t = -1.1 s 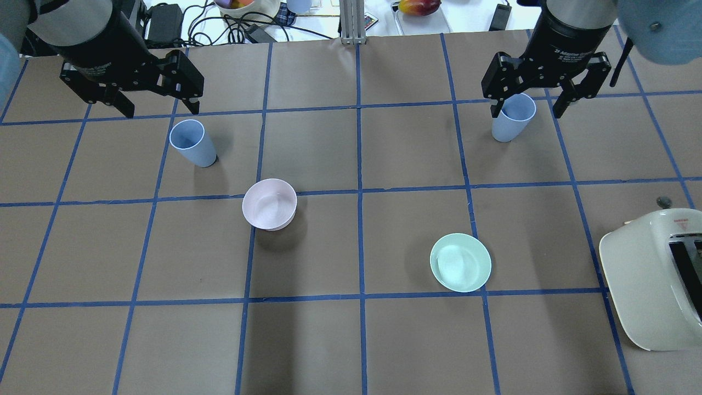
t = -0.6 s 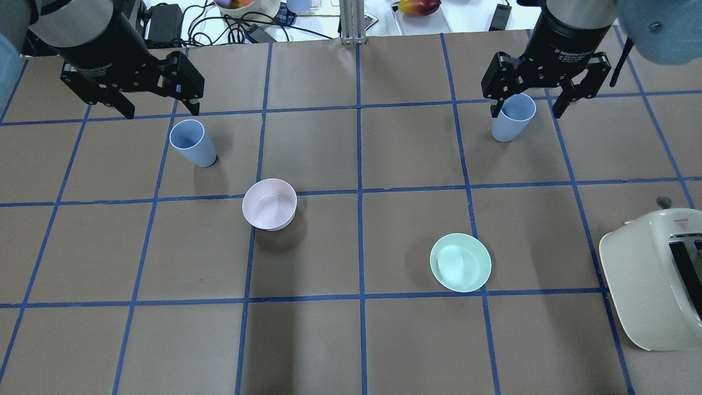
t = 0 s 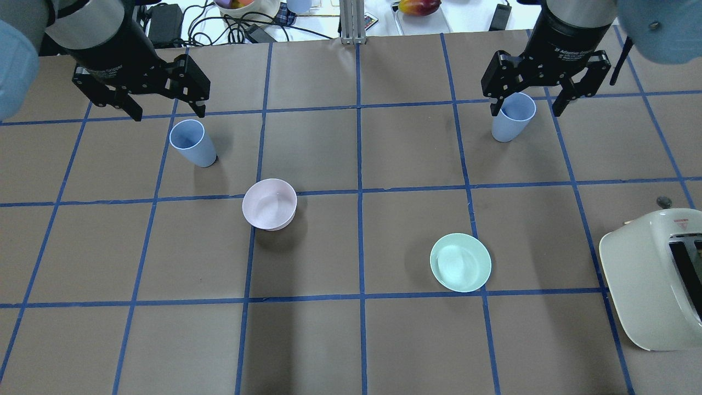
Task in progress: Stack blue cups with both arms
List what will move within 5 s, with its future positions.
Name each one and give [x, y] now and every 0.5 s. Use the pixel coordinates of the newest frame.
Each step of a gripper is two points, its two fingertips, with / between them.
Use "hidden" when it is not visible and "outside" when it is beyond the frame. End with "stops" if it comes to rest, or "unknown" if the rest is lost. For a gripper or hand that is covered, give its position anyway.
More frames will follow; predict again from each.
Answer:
blue cup: [193, 143] [193, 143] [193, 143] [193, 143] [193, 143] [193, 140] [192, 135] [249, 119] [313, 127] [374, 148] [371, 146]
blue cup: [512, 116] [512, 116] [512, 116] [512, 116] [512, 116] [512, 116] [512, 116] [513, 116] [518, 110] [524, 102] [485, 93]
robot's left gripper: [143, 116]/[201, 112] [144, 115]/[202, 111] [153, 114]/[208, 109] [163, 116]/[208, 114] [170, 125]/[210, 124] [183, 132]/[210, 131] [201, 129]/[203, 129] [258, 103]/[260, 103] [345, 120]/[346, 120] [368, 137]/[382, 135] [328, 119]/[369, 110]
robot's right gripper: [495, 112]/[552, 113] [495, 108]/[550, 109] [509, 99]/[561, 102] [526, 82]/[574, 85] [524, 91]/[566, 92] [522, 102]/[561, 104] [517, 113]/[555, 115] [520, 121]/[544, 123] [533, 119]/[535, 119] [539, 104]/[541, 105] [531, 85]/[533, 85]

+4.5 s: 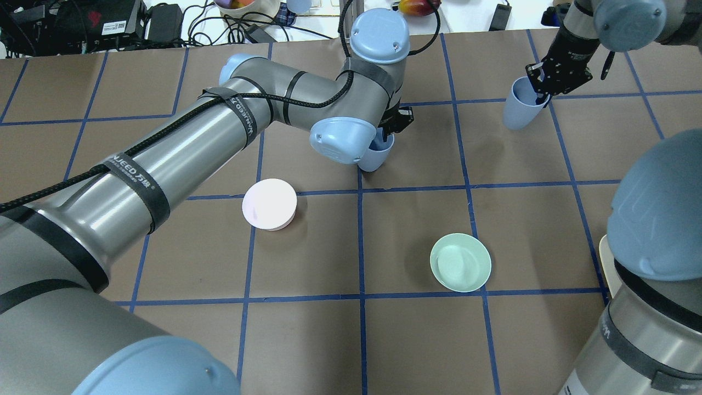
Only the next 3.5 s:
blue cup: [524, 102] [485, 93] [445, 84] [400, 98] [375, 117] [369, 127] [367, 134] [367, 134]
robot's left gripper: [368, 137]/[382, 135] [328, 119]/[369, 110] [264, 121]/[316, 112] [195, 150]/[255, 141] [179, 135]/[236, 131] [179, 128]/[235, 124] stops
robot's right gripper: [539, 104]/[541, 105] [531, 85]/[533, 85] [471, 83]/[474, 83] [403, 105]/[406, 105] [388, 123]/[390, 123] [387, 129]/[389, 130] [377, 121]/[399, 126] [399, 91]/[443, 99]

